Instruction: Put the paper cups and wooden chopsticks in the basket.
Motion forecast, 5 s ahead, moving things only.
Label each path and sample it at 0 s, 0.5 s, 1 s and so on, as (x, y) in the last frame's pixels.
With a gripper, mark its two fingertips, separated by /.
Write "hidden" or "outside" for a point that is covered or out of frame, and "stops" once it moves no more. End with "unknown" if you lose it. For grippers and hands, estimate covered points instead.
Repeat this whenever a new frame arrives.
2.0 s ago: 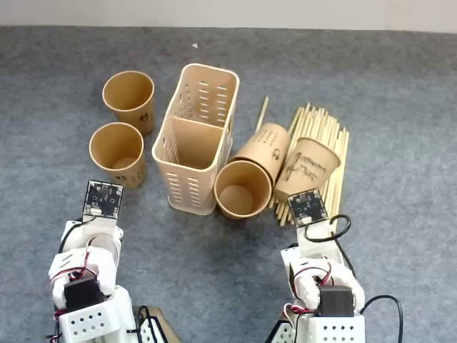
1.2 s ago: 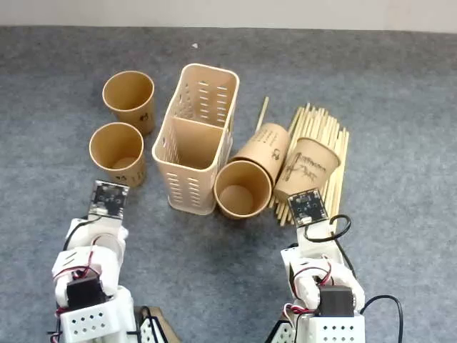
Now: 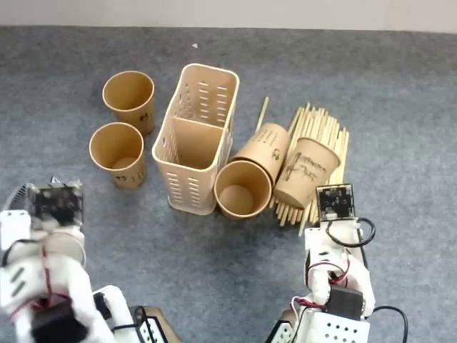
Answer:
brown paper cup: (119, 154) (119, 154) (119, 154) (117, 155) (118, 155) (119, 155) (125, 156) (140, 143) (169, 108) (196, 84) (206, 99)
left gripper: (21, 189)/(55, 179) (6, 149)/(34, 143) (38, 145)/(71, 136) (77, 160)/(102, 154) (75, 157)/(99, 154) (74, 154)/(96, 154) (92, 153)/(105, 154) (113, 139)/(120, 141) (140, 106)/(147, 108) (164, 84)/(171, 86) (153, 96)/(165, 97)
right gripper: (325, 212)/(333, 212) (334, 214)/(345, 214) (331, 216)/(343, 216) (331, 216)/(343, 216) (329, 215)/(341, 215) (326, 214)/(338, 214) (325, 214)/(338, 214) (324, 214)/(337, 214) (322, 212)/(335, 212) stops

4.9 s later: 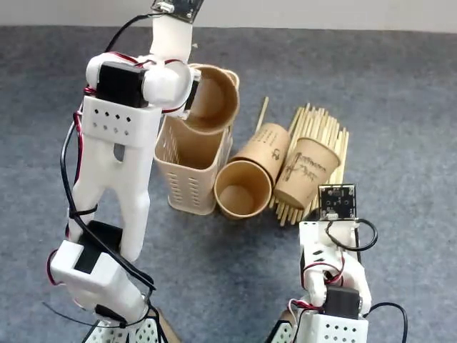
brown paper cup: hidden (130, 102) (130, 102) (130, 102) (124, 104) (125, 102) (127, 103) (129, 100) (141, 84) (191, 67) (204, 80)
left gripper: (176, 99)/(184, 101) (60, 81)/(90, 77) (57, 106)/(86, 96) (71, 95)/(100, 85) (96, 120)/(122, 114) (98, 111)/(120, 109) (104, 112)/(118, 110) (109, 109)/(117, 108) (118, 88)/(125, 88) (156, 51)/(164, 55) (170, 76)/(182, 80)

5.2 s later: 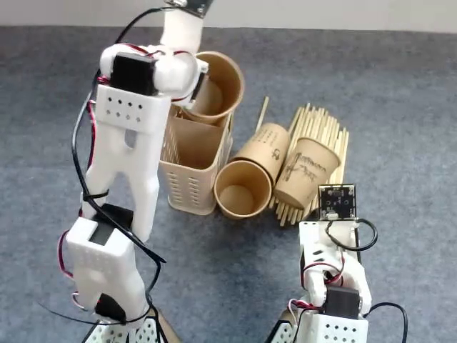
brown paper cup: (243, 189) (243, 189) (243, 189) (243, 189) (255, 169) (229, 96) (206, 78) (204, 80) (204, 84) stops
left gripper: (176, 86)/(189, 90) (32, 69)/(69, 64) (24, 150)/(55, 138) (66, 182)/(94, 173) (69, 183)/(97, 175) (73, 183)/(101, 176) (76, 184)/(104, 177) stops
right gripper: (320, 211)/(334, 211) (310, 205)/(326, 203) (277, 102)/(304, 94) (258, 193)/(281, 182) (276, 171)/(283, 169) (255, 99)/(263, 96) (232, 81)/(242, 77) (243, 96)/(258, 89) (281, 134)/(301, 120) (273, 167)/(298, 145) (248, 180)/(270, 146)

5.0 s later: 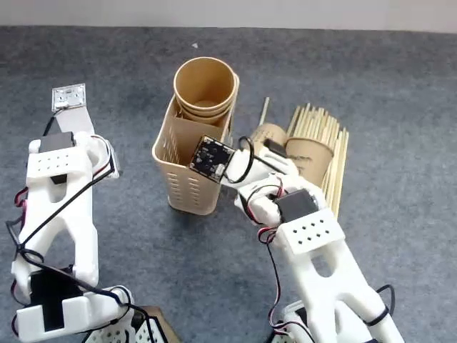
brown paper cup: (258, 158) (258, 158) (259, 155) (260, 142) (233, 112) (206, 81) (210, 76) (204, 81) stops
brown paper cup: (303, 171) (303, 171) (303, 171) hidden hidden (303, 171) (303, 171) (303, 171) (302, 170) (300, 175) (294, 194)
right gripper: (248, 180)/(270, 146) (258, 167)/(290, 133) (262, 168)/(281, 146) (274, 144)/(281, 138) (253, 114)/(261, 109) (232, 84)/(240, 80) (240, 85)/(262, 78) (290, 93)/(330, 87) (308, 137)/(334, 139) (303, 153)/(322, 156) (294, 185)/(310, 183)

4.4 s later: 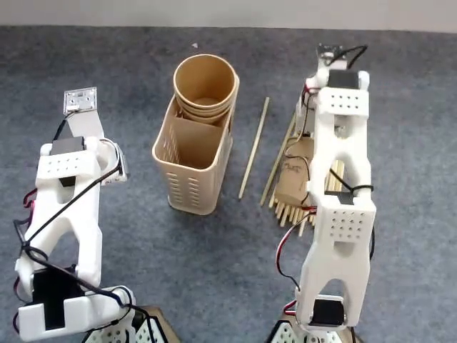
brown paper cup: (301, 171) (295, 190) (290, 209) (293, 207) (303, 188) (274, 185) (256, 191) (251, 194) (250, 193) (241, 193) (241, 193)
right gripper: (305, 146)/(325, 151) (296, 178)/(313, 178) (287, 210)/(300, 205) (284, 214)/(298, 206) (293, 188)/(313, 179) (292, 165)/(317, 145) (289, 164)/(316, 143) (289, 177)/(318, 163) (278, 202)/(321, 192) (261, 207)/(304, 194) (239, 222)/(283, 198)

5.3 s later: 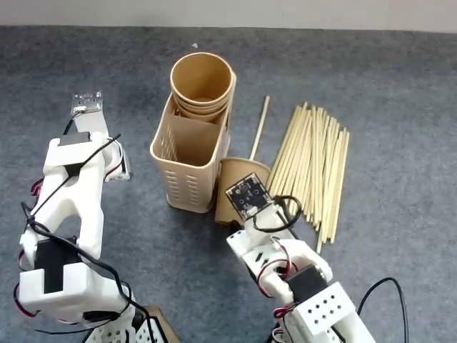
brown paper cup: (241, 191) (240, 191) (213, 234) (191, 256) (187, 261) (188, 261) (195, 261) (206, 239) (155, 232) (163, 150) (171, 69)
left gripper: (91, 189)/(120, 184) (91, 189)/(120, 184) (91, 189)/(120, 184) (91, 189)/(120, 184) (44, 172)/(64, 182) (106, 213)/(121, 242) (159, 224)/(167, 268) (180, 229)/(184, 240) (125, 222)/(131, 232) (135, 138)/(142, 146) (146, 54)/(154, 59)
right gripper: (233, 222)/(278, 197) (231, 213)/(277, 194) (227, 247)/(258, 222) (232, 226)/(275, 193) (245, 234)/(286, 202) stops

